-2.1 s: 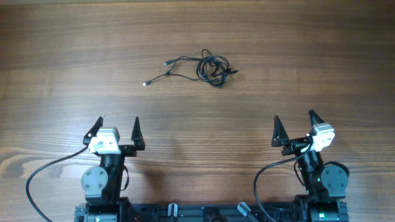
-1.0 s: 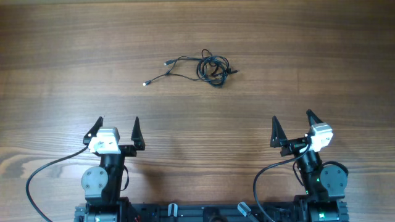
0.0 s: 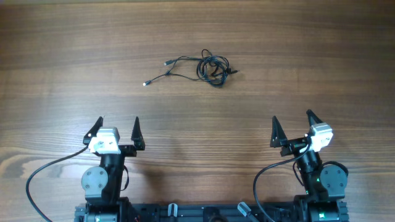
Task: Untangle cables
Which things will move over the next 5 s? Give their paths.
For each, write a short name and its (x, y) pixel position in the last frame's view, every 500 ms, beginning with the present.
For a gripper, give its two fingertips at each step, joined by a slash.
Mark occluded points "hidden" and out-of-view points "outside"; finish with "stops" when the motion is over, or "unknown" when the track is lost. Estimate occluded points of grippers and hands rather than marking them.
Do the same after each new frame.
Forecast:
robot's left gripper: (102, 118)/(135, 118) (102, 118)/(135, 118) (102, 118)/(135, 118) (102, 118)/(135, 118) (102, 118)/(135, 118) (102, 118)/(135, 118) (102, 118)/(135, 118) (100, 118)/(133, 117) (88, 112)/(126, 113) (102, 84)/(138, 88) (127, 86)/(145, 83)

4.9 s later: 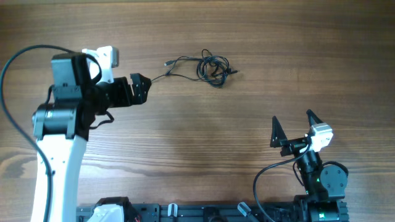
robot's left gripper: (119, 84)/(149, 82) (134, 98)/(151, 94) (147, 101)/(173, 97) (148, 91)/(174, 87) (148, 87)/(174, 84) (150, 93)/(176, 89) (150, 94)/(175, 90) (150, 94)/(175, 90) (150, 93)/(176, 89) (162, 82)/(162, 82) (164, 83)/(164, 83)

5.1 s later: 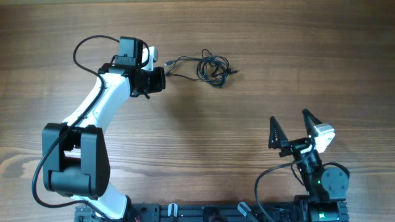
tangled black cable bundle: (205, 69) (205, 69) (205, 69) (205, 69) (203, 68) (186, 86) (177, 94) (180, 92) stops
robot's left gripper: (164, 83)/(164, 83) (153, 85)/(176, 80) (152, 85)/(177, 80) (152, 84)/(177, 79) (152, 84)/(177, 79) (159, 83)/(170, 81) (154, 86)/(165, 84) (166, 90)/(176, 86) (170, 87)/(171, 87) (166, 87)/(173, 84) (165, 92)/(180, 86)
robot's right gripper: (273, 118)/(303, 110) (276, 89)/(307, 82) (246, 55)/(258, 62) (219, 63)/(235, 65) (221, 68)/(226, 68) (191, 100)/(192, 100) (193, 94)/(193, 94) (193, 92)/(193, 92) (192, 78)/(203, 80) (191, 82)/(202, 84) (196, 74)/(212, 79)

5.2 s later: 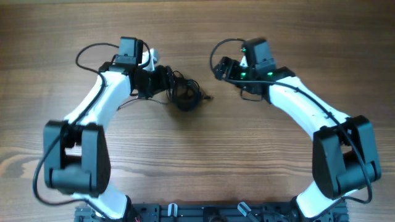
tangled black cable bundle: (181, 93) (183, 94) (182, 88) (178, 75) (168, 72) (166, 74) (173, 81) (172, 81) (173, 80) (178, 75) (185, 79)
robot's left gripper: (164, 88)/(179, 82) (183, 89)/(197, 86) (189, 87)/(199, 85) (187, 81)/(187, 81) (171, 73)/(171, 73) (166, 80)/(166, 80) (176, 82)/(176, 83) (178, 83)/(178, 83) (178, 83)/(178, 83) (155, 79)/(155, 79) (135, 87)/(144, 79)
robot's right gripper: (215, 70)/(237, 80) (230, 71)/(252, 83) (230, 71)/(252, 83) (230, 71)/(252, 83) (225, 70)/(240, 80) (185, 82)/(190, 86) (180, 75)/(185, 81) (177, 80)/(181, 84) (177, 83)/(177, 83) (201, 65)/(201, 65) (211, 72)/(211, 72)

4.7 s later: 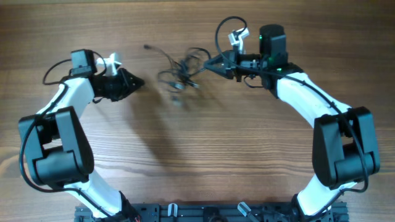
tangled black cable bundle: (181, 72) (188, 84) (191, 89) (181, 78) (166, 83) (180, 86) (180, 87) (179, 87) (178, 87) (177, 88) (186, 85)
robot's left gripper: (143, 84)/(145, 82) (155, 81)/(164, 74) (190, 84)/(192, 84) (162, 80)/(162, 80) (156, 77)/(156, 77) (172, 79)/(172, 79) (176, 80)/(176, 80) (176, 80)/(176, 80) (176, 79)/(176, 79) (176, 80)/(176, 80) (171, 82)/(172, 81)
robot's right gripper: (206, 65)/(206, 65) (206, 75)/(206, 75) (198, 80)/(198, 80) (216, 75)/(216, 75) (217, 68)/(224, 77) (202, 75)/(204, 77) (180, 83)/(188, 90) (176, 80)/(180, 88) (171, 80)/(175, 87) (169, 86)/(169, 86) (185, 73)/(185, 73)

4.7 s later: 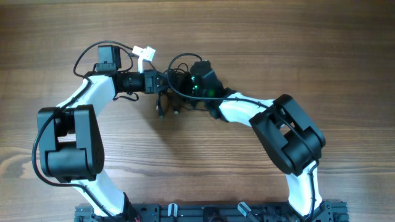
tangled black cable bundle: (177, 86) (191, 85) (203, 84) (204, 85) (202, 85) (201, 88) (201, 92) stops
robot's left gripper: (176, 80)/(176, 80) (169, 82)/(173, 81) (178, 84)/(184, 85) (193, 92)/(196, 93) (181, 90)/(181, 90) (182, 89)/(183, 89) (186, 98)/(186, 98) stops
robot's right gripper: (170, 85)/(170, 85) (188, 73)/(188, 74) (194, 80)/(194, 80) (196, 79)/(196, 79) (206, 75)/(206, 75) (208, 76)/(212, 82) (190, 73)/(191, 74) (196, 92)/(198, 93) (192, 91)/(194, 92) (193, 97)/(196, 99) (186, 92)/(193, 97)

